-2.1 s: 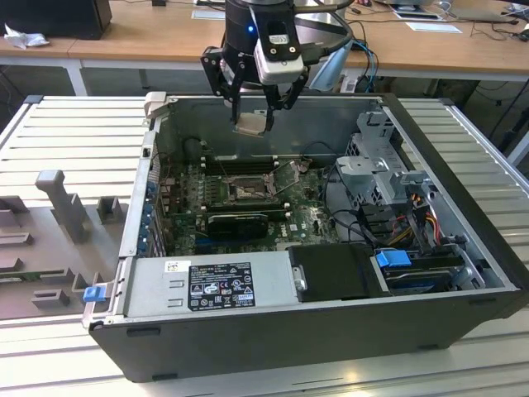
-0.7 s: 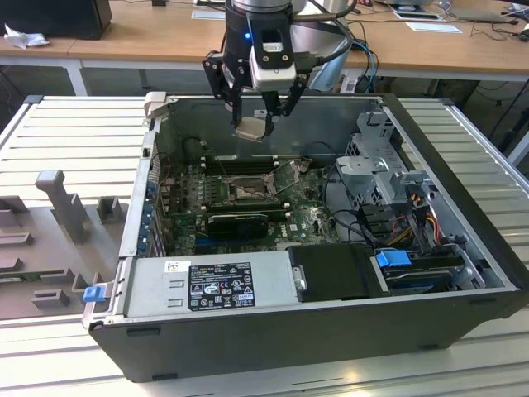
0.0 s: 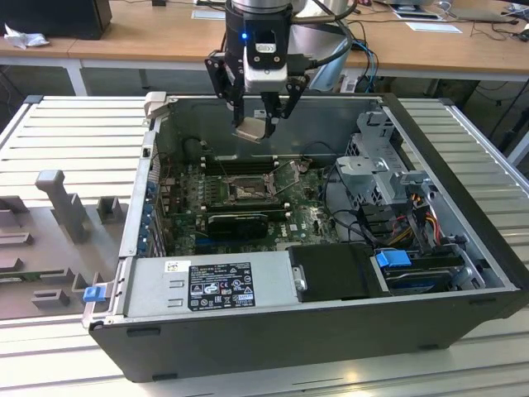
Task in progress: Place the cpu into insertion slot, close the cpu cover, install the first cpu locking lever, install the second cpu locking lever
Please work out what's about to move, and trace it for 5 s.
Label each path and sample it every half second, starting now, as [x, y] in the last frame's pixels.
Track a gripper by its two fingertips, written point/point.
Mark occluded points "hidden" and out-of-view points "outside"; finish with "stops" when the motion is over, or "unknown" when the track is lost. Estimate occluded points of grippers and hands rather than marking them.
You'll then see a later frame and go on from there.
gripper: [267, 135]/[241, 126] [268, 135]/[242, 126] [268, 136]/[243, 126] [268, 137]/[244, 126] [268, 138]/[245, 126] [268, 139]/[247, 126] [268, 140]/[249, 126] [268, 142]/[249, 128] stops

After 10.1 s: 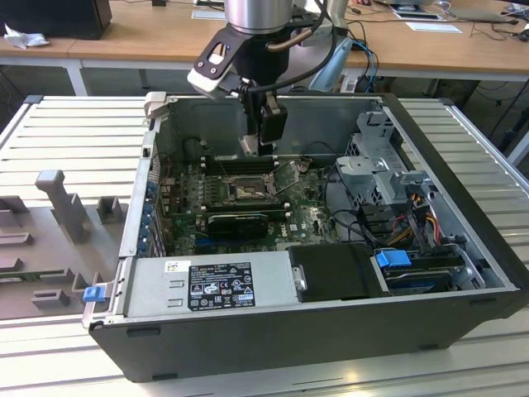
square silver CPU: [254, 145] [254, 145] [254, 146] [254, 146] [254, 147] [254, 148] [253, 150] [253, 152] [253, 154] [252, 157] [252, 160]
gripper: [264, 155]/[255, 137] [264, 155]/[255, 138] [264, 156]/[255, 138] [264, 156]/[255, 139] [264, 157]/[255, 140] [264, 158]/[255, 140] [263, 160]/[255, 142] [263, 162]/[255, 144] [263, 164]/[255, 146] [262, 167]/[254, 149] [261, 170]/[255, 152]

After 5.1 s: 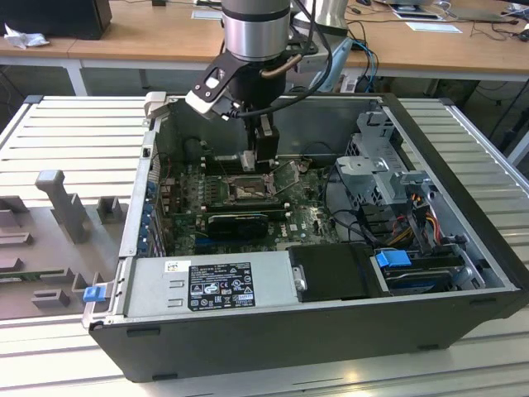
square silver CPU: [252, 160] [252, 164] [252, 166] [252, 167] [251, 170] [249, 175] [248, 178] [248, 182] stops
gripper: [261, 171]/[256, 153] [260, 173]/[256, 155] [260, 178]/[256, 160] [258, 177]/[254, 159] [256, 181]/[252, 164] [253, 185]/[250, 168] [252, 191]/[249, 174] [251, 194]/[248, 178] stops

